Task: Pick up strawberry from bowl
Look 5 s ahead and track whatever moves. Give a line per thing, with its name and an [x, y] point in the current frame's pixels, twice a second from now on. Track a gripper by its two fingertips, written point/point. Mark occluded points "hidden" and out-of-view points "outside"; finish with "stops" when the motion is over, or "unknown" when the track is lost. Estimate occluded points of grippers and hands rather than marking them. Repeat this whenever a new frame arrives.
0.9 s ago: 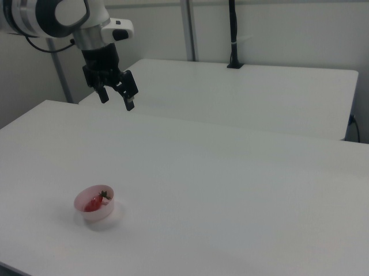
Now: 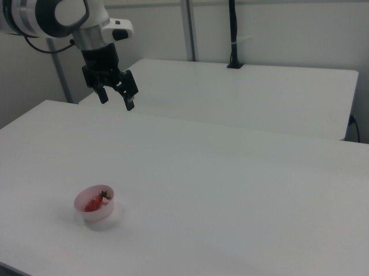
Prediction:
red strawberry: [96, 202] [96, 202] [96, 202] [96, 202] [96, 202] [96, 202] [123, 193] [151, 183] [169, 183] [178, 193] [177, 192]
black robot gripper: [104, 102]/[130, 109] [95, 137]/[120, 143] [86, 171]/[110, 176] [83, 193]/[103, 197] [86, 196]/[101, 200] [89, 200]/[99, 202] [117, 190]/[127, 193] [145, 181]/[155, 184] [158, 174]/[173, 178] [157, 168]/[183, 175] [124, 131]/[148, 137]

